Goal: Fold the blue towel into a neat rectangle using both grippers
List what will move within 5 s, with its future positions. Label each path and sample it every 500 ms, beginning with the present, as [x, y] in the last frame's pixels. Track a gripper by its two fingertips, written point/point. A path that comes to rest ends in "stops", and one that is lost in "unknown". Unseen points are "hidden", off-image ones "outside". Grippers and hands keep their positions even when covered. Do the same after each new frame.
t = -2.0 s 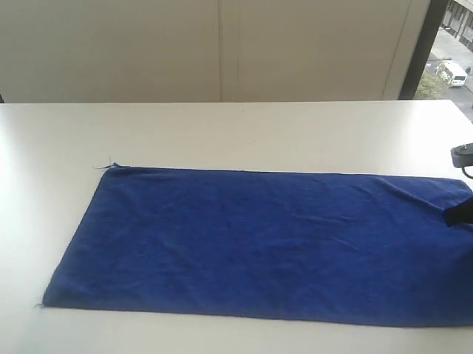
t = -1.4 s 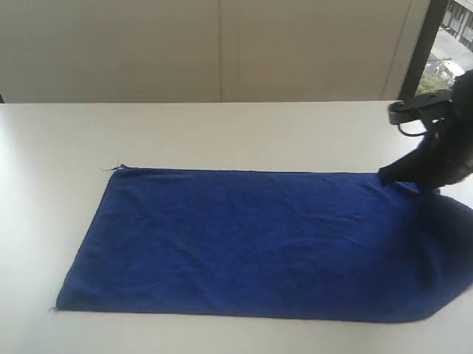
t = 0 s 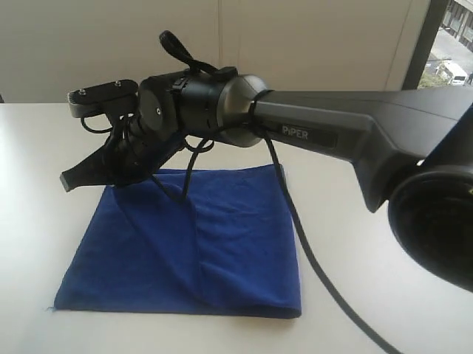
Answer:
blue towel: [187, 245] [185, 245] [185, 245] [185, 245] [185, 245] [185, 245] [188, 245] [189, 245] [195, 245] [217, 246] [223, 248]
robot's left gripper: outside outside outside outside outside outside outside outside [55, 177]/[57, 178] [78, 176]/[80, 177] [134, 166]/[134, 168]
robot's right gripper: [108, 181]/[109, 181] [89, 189]/[103, 184] [104, 182]/[144, 152] [246, 190]/[246, 189] [260, 217]/[260, 217] [271, 226]/[271, 225] [308, 222]/[308, 222] [253, 191]/[253, 191] [262, 240]/[262, 239] [294, 237]/[294, 237] [301, 230]/[301, 229]

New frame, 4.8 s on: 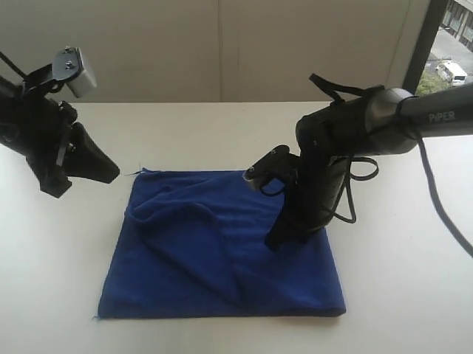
robot's left gripper: [115, 175]/[115, 176] [177, 189]/[179, 207] [202, 200]/[208, 222] [198, 207]/[205, 227] [202, 191]/[203, 193] [196, 191]/[204, 214] [197, 209]/[199, 215] [169, 240]/[169, 244] [125, 284]/[124, 288] [116, 287]/[109, 307] [144, 252]/[143, 276]
robot's right gripper: [300, 240]/[300, 240] [285, 208]/[285, 208] [267, 215]/[267, 215] [267, 225]/[267, 225] stops

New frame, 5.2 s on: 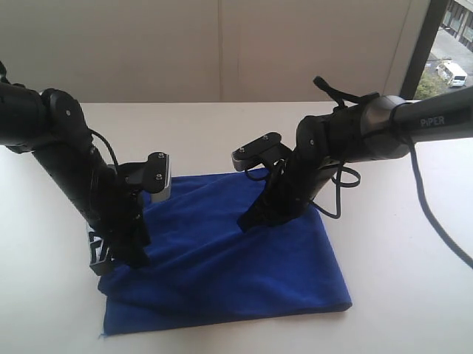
robot's left gripper: [145, 246]/[146, 270] [141, 262]/[140, 286] [130, 287]/[129, 291] [125, 305]/[124, 310] [130, 281]/[129, 317] [150, 188]/[158, 207] [134, 185]/[153, 203] [155, 185]/[171, 203] [161, 190]/[174, 205] [167, 190]/[168, 191] [165, 191]/[172, 200]
robot's right gripper: [266, 226]/[266, 226] [266, 226]/[266, 226] [266, 226]/[266, 226] [265, 226]/[266, 226] [265, 226]/[266, 226] [245, 199]/[245, 199] [171, 270]/[171, 270] [172, 280]/[172, 279] [175, 286]/[175, 286] stops

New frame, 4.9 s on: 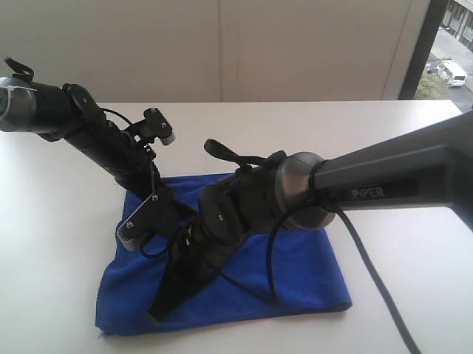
robot's left gripper: [167, 192]/[169, 195] [164, 193]/[175, 207] [171, 198]/[172, 199] [166, 188]/[167, 190] [153, 177]/[155, 178] [135, 175]/[137, 176] [135, 176]/[137, 178] [119, 146]/[144, 162] [164, 283]/[166, 284] [137, 318]/[139, 320] [123, 346]/[125, 347]
robot's right gripper: [175, 286]/[175, 286] [175, 286]/[175, 286] [175, 286]/[175, 286] [175, 286]/[175, 286] [174, 285]/[175, 285] [174, 285]/[174, 285] [174, 285]/[174, 285] [205, 198]/[205, 198] [275, 201]/[275, 201] [274, 236]/[274, 236] [276, 235]/[276, 235]

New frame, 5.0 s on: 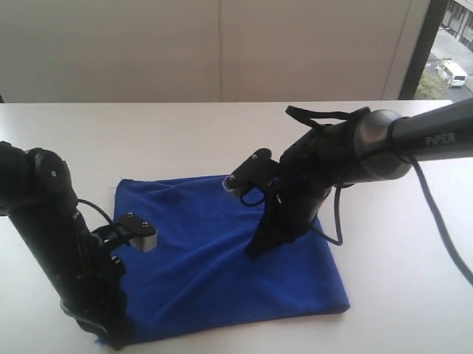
blue towel: [214, 255] [214, 255] [214, 255] [200, 264] [199, 264] [199, 263] [198, 263] [239, 269] [256, 271] [256, 271] [251, 272]
robot's left gripper: [123, 346]/[125, 347] [147, 237]/[150, 238] [158, 229]/[160, 230] [158, 209]/[160, 209] [142, 229]/[143, 231] [124, 251]/[126, 252] [156, 220]/[158, 221] [230, 216]/[232, 219] [214, 185]/[215, 187] [195, 277]/[197, 279] [171, 302]/[173, 305]
robot's right gripper: [276, 235]/[276, 235] [287, 219]/[287, 219] [320, 281]/[320, 280] [293, 324]/[293, 324] outside [358, 232]/[358, 231] [413, 190]/[413, 190] [424, 201]/[424, 201] [410, 201]/[411, 201] [349, 199]/[349, 199] [332, 209]/[333, 209]

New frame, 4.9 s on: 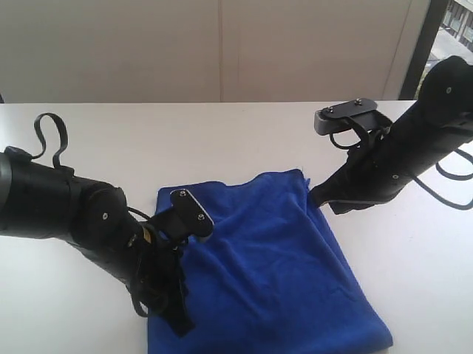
blue towel: [256, 271] [230, 276] [210, 280] stops
robot's left gripper: [178, 302]/[180, 305] [132, 306]/[134, 308] [162, 283]/[164, 285] [170, 348]/[172, 350] outside outside outside outside [158, 249]/[160, 251] [135, 209]/[137, 210] [145, 209]/[146, 210]
robot's right gripper: [332, 209]/[333, 209] [321, 196]/[321, 196] [275, 179]/[286, 177] [267, 179]/[277, 176] [264, 184]/[274, 181] [261, 187]/[270, 184] [263, 167]/[263, 167] [265, 173]/[276, 168] [292, 121]/[294, 120] [272, 258]/[273, 257] [293, 312]/[293, 312]

